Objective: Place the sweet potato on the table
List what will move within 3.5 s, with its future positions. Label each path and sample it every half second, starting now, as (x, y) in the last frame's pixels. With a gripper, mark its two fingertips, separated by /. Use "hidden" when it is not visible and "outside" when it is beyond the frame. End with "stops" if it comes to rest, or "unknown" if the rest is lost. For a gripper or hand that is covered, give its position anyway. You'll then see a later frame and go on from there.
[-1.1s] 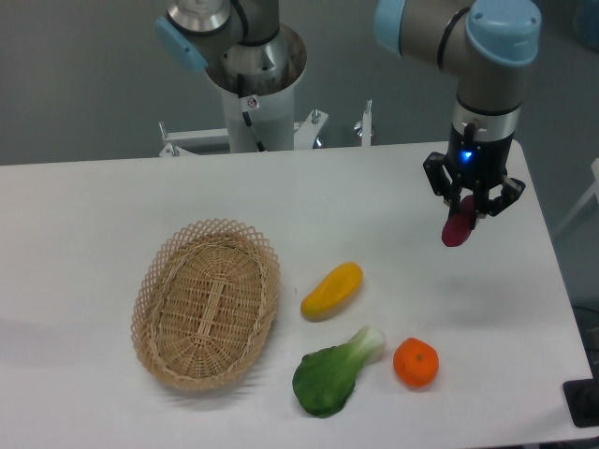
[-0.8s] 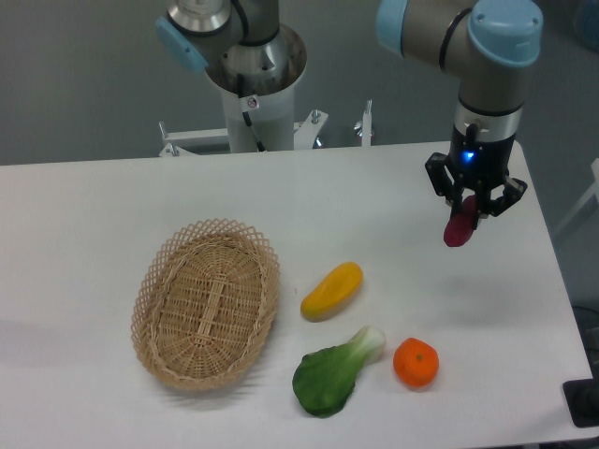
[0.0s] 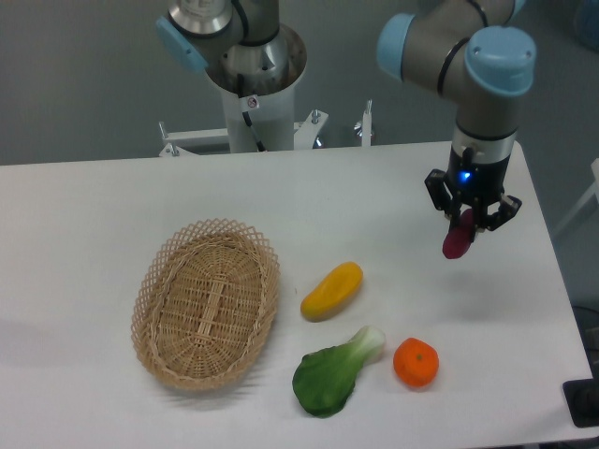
purple sweet potato: (461, 233) (457, 266) (434, 294) (416, 295) stops
gripper: (466, 237)/(449, 230) (464, 271)/(448, 266) (440, 300)/(424, 296) (420, 303)/(405, 297) (430, 305)/(396, 290) (452, 296)/(404, 279) (519, 247)/(460, 237) (530, 189)/(477, 166)

